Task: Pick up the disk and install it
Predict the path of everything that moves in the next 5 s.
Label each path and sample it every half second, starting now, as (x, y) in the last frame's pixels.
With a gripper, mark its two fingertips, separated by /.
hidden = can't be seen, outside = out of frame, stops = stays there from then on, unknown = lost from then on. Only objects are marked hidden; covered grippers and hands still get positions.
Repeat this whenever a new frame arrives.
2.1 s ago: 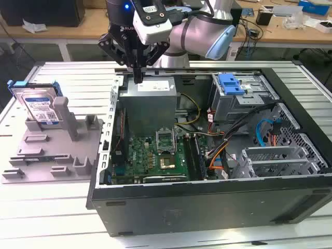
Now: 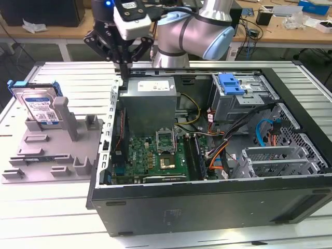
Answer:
gripper: (124, 77)/(123, 77) (114, 75)/(114, 75) (105, 74)/(105, 74) (93, 74)/(93, 73) (84, 73)/(84, 73) (75, 73)/(75, 73) (65, 72)/(65, 72) (57, 71)/(57, 71) (50, 71)/(49, 71) (43, 70)/(43, 70) (38, 69)/(38, 69)

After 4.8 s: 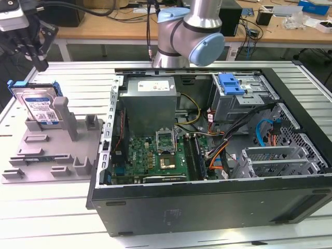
gripper: (40, 70)/(40, 70) (35, 68)/(35, 68) (30, 67)/(30, 67) (26, 65)/(26, 65) (20, 63)/(20, 63) (19, 63)/(19, 63) (19, 63)/(19, 63) (19, 63)/(19, 63) (17, 63)/(17, 63) stops

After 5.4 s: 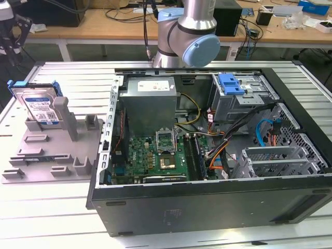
gripper: (15, 63)/(14, 63) (19, 63)/(9, 64) (20, 63)/(7, 65) (20, 62)/(4, 66) (20, 62)/(4, 67) (21, 62)/(5, 67) (20, 62)/(5, 68) (19, 63)/(6, 69) (19, 63)/(7, 70) stops

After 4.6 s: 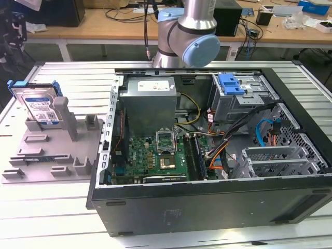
gripper: (18, 64)/(8, 71) (18, 65)/(9, 72) (18, 65)/(9, 73) (17, 66)/(9, 73) (17, 66)/(9, 73) (17, 66)/(10, 73) (19, 67)/(11, 74) (19, 68)/(12, 75) stops

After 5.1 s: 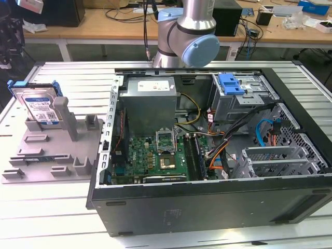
gripper: (19, 70)/(12, 77) (20, 71)/(12, 78) (20, 72)/(13, 79) (21, 73)/(14, 81) (21, 74)/(14, 82) (22, 76)/(15, 83) (22, 77)/(16, 84) (23, 78)/(16, 86) (22, 79)/(16, 87) stops

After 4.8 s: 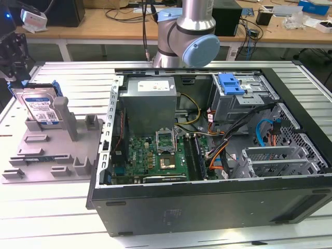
gripper: (23, 81)/(16, 89) (24, 82)/(17, 90) (25, 83)/(18, 91) (25, 85)/(19, 93) (26, 86)/(20, 94) (27, 87)/(20, 95) (27, 88)/(20, 96) (27, 89)/(21, 97) (27, 89)/(21, 97) stops

